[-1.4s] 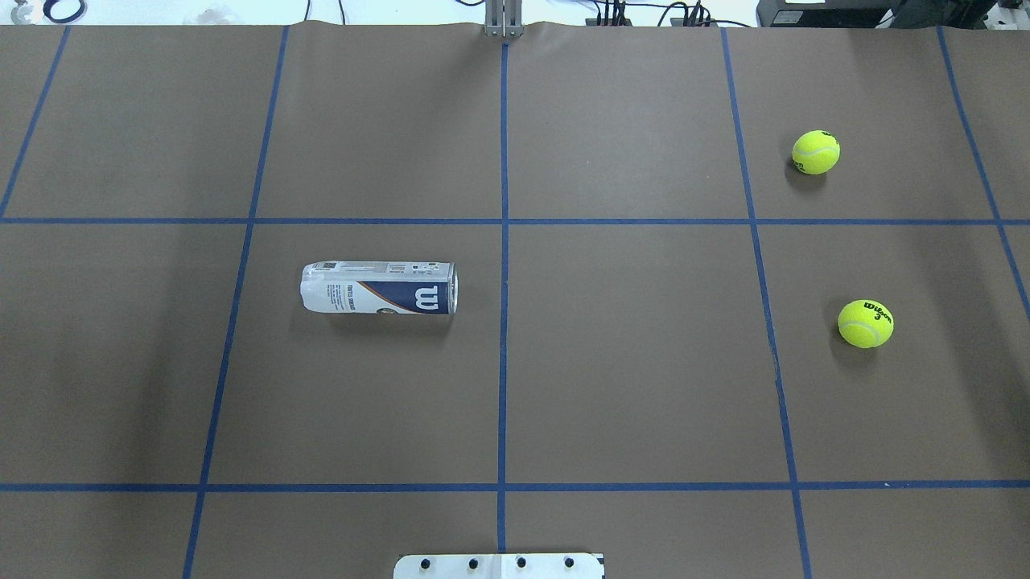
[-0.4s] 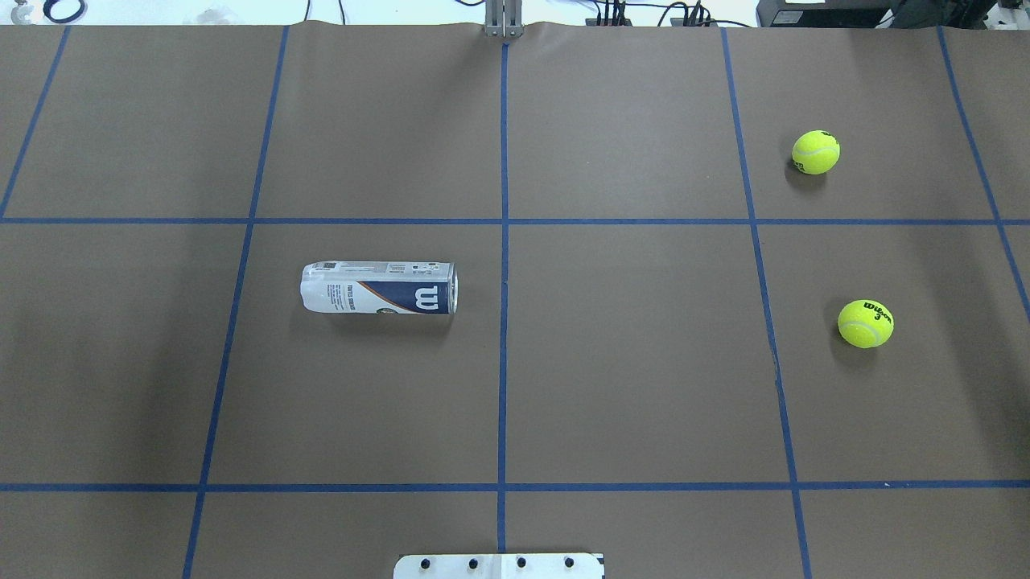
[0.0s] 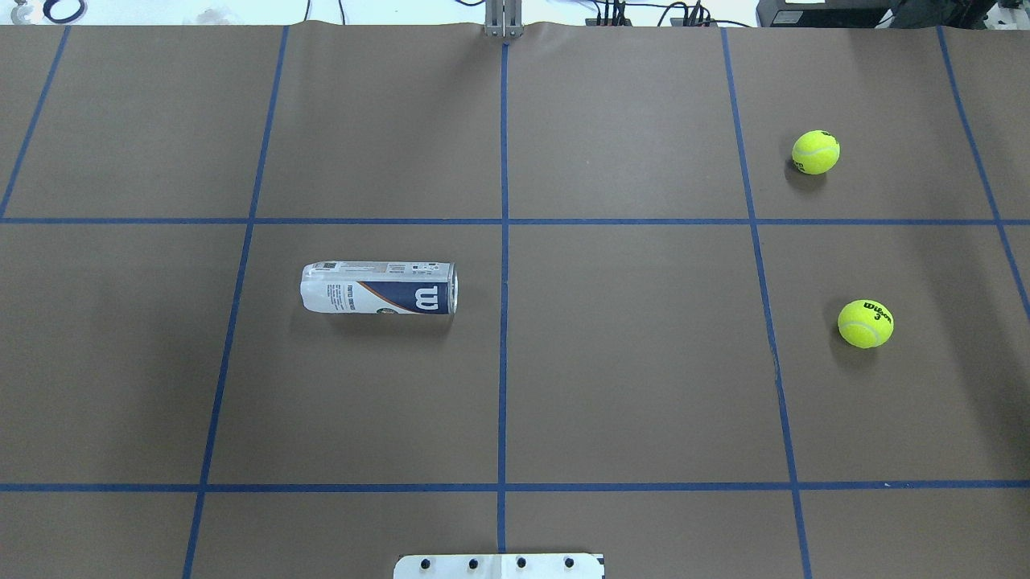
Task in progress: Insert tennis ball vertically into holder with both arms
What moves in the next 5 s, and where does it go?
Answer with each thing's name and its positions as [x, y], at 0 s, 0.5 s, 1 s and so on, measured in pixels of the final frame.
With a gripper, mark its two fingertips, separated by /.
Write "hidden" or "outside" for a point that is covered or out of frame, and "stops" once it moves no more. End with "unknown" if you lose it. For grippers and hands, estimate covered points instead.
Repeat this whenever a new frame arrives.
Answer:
Wilson tennis ball can: [380, 288] [380, 288] [380, 288] [380, 288] [380, 288] [380, 288] [380, 288] [380, 288] [380, 288] [381, 286] [397, 265]
robot's left gripper: outside outside/[32, 85] [210, 91]/[247, 135] [383, 174]/[408, 231] [427, 217]/[438, 279] [443, 248]/[448, 309] [445, 246]/[447, 306] [451, 259]/[453, 317] [451, 260]/[453, 318] [448, 261]/[449, 317] [458, 253]/[460, 301]

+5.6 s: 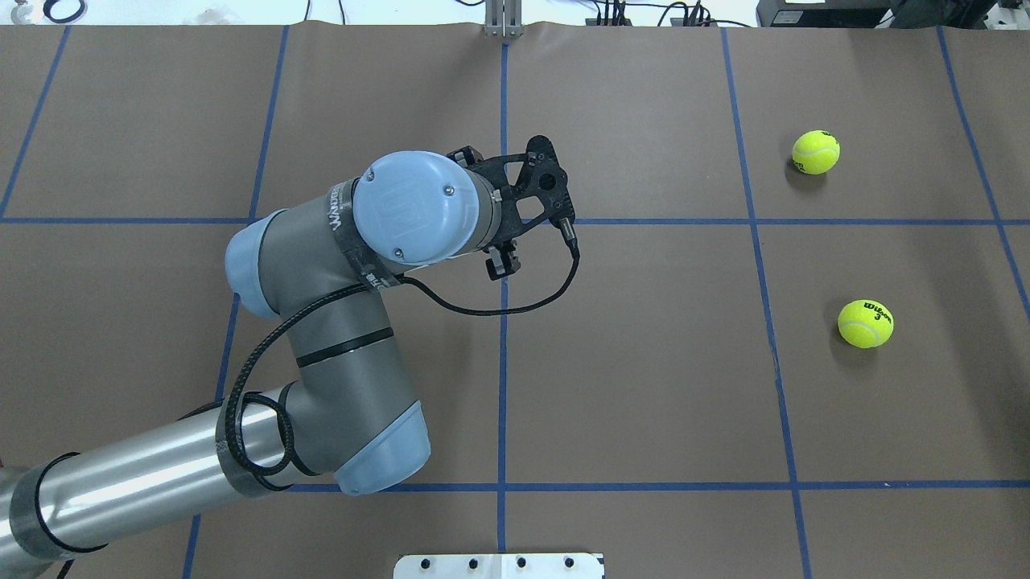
Wilson tennis ball can: hidden [510, 196] [514, 168] [518, 136] [501, 140] [486, 149] [472, 163] [477, 186] [478, 196] stops
robot's left gripper: [491, 187]/[509, 240] [537, 126]/[575, 177] [538, 48]/[594, 88] [506, 48]/[564, 77] [481, 70]/[534, 95] [462, 85]/[513, 110] [442, 104]/[492, 126] [446, 134]/[495, 154] [447, 142]/[496, 163] [448, 153]/[496, 173] [440, 148]/[489, 167]

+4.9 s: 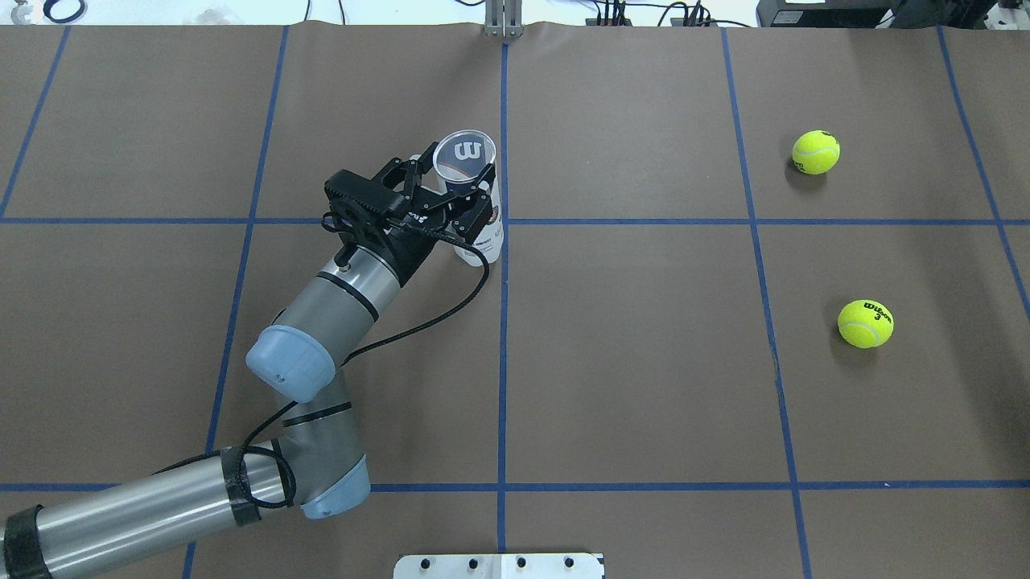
robot's left gripper: [442, 148]/[490, 167] [441, 155]/[489, 174] [439, 155]/[498, 180] [449, 138]/[511, 164] [423, 85]/[489, 117] [354, 157]/[411, 192] [339, 218]/[390, 247] [371, 241]/[423, 269] stops
robot's right gripper: outside outside outside outside outside outside outside [983, 202]/outside [876, 241]/[934, 246] [841, 285]/[901, 284] [844, 306]/[903, 301]

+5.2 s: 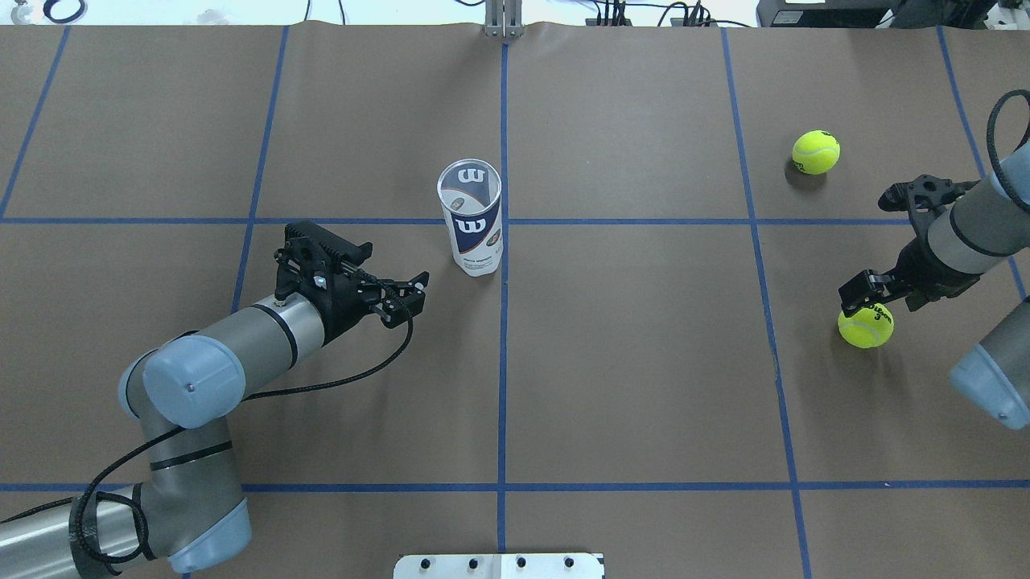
yellow tennis ball: [866, 323] [864, 319] [850, 291] [837, 263] [805, 230] [767, 205] [733, 184] [698, 165] [662, 158] [627, 151] [574, 145]
robot's left gripper: [372, 249]/[424, 276] [371, 250]/[423, 277] [371, 250]/[423, 277] [375, 255]/[426, 282] [400, 246]/[452, 270] [419, 244]/[471, 268] [433, 242]/[486, 267] [442, 237]/[495, 263] [443, 227]/[496, 253] [448, 221]/[501, 247] [458, 219]/[510, 244]
robot's right gripper: [842, 311]/[900, 305] [836, 325]/[891, 319] [834, 322]/[875, 317] [820, 273]/[860, 271] [779, 233]/[819, 234] [740, 202]/[782, 206] [714, 186]/[756, 192] [673, 161]/[718, 171] [645, 151]/[691, 161] [602, 149]/[650, 160] [545, 141]/[596, 153]

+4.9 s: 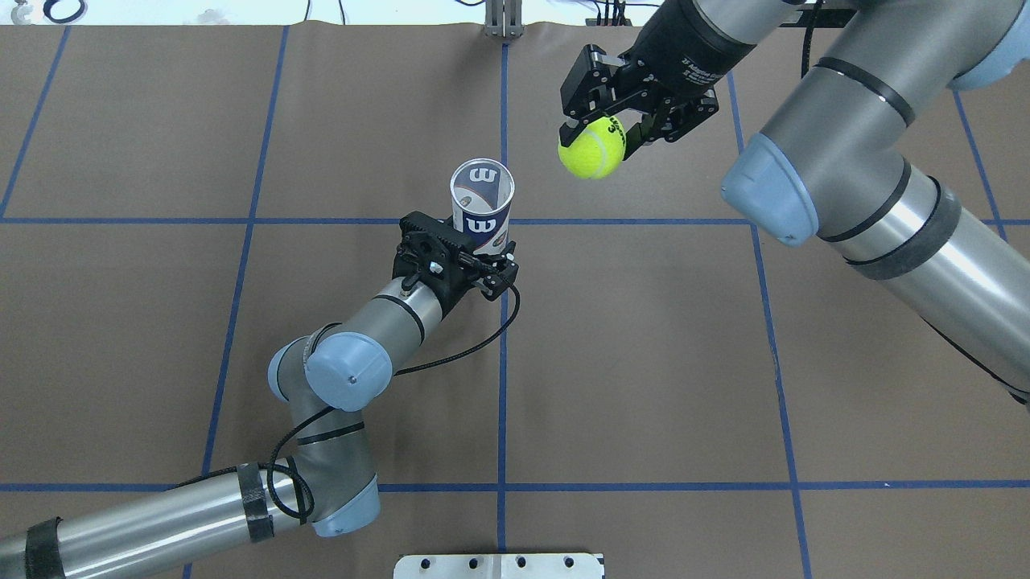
Wilson tennis ball can: [481, 216] [480, 219] [481, 217] [486, 213] [489, 209] [487, 204] [486, 202] [486, 199] [485, 197] stops
yellow tennis ball: [592, 146] [518, 140] [482, 127] [477, 140] [475, 151] [483, 161] [487, 207] [487, 220] [486, 218] stops
robot's left gripper: [457, 219]/[510, 245] [460, 218]/[508, 240] [464, 217]/[507, 238] [467, 216]/[511, 237] [472, 210]/[515, 231] [470, 207]/[513, 227] [468, 206]/[512, 226] [468, 204]/[511, 224] [467, 201]/[511, 221] stops
robot's right gripper: [560, 142]/[611, 154] [488, 138]/[541, 151] [455, 126]/[508, 138] [448, 143]/[500, 153] [448, 149]/[500, 159] [457, 154]/[508, 163] [457, 149]/[515, 159] [454, 135]/[526, 149] [575, 70]/[642, 79] [712, 66]/[769, 55] [775, 79]/[827, 62]

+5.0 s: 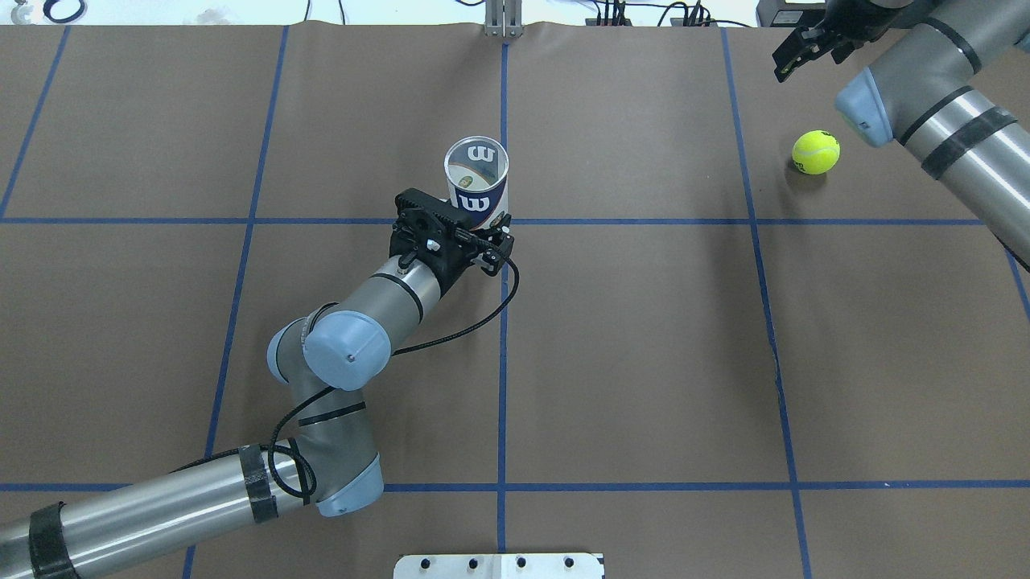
yellow tennis ball: [816, 153] [816, 153] [816, 153] [816, 153] [819, 151] [816, 144] [797, 99] [742, 64] [660, 85] [576, 116] [510, 140]
robot's right gripper: [777, 79]/[829, 62] [798, 94]/[849, 75] [799, 122]/[848, 103] [792, 152]/[839, 132] [799, 164]/[845, 144] [798, 158]/[831, 144] [784, 116]/[818, 105] [722, 72]/[758, 67] [624, 79]/[664, 82] [519, 101]/[565, 107] [478, 154]/[526, 158]

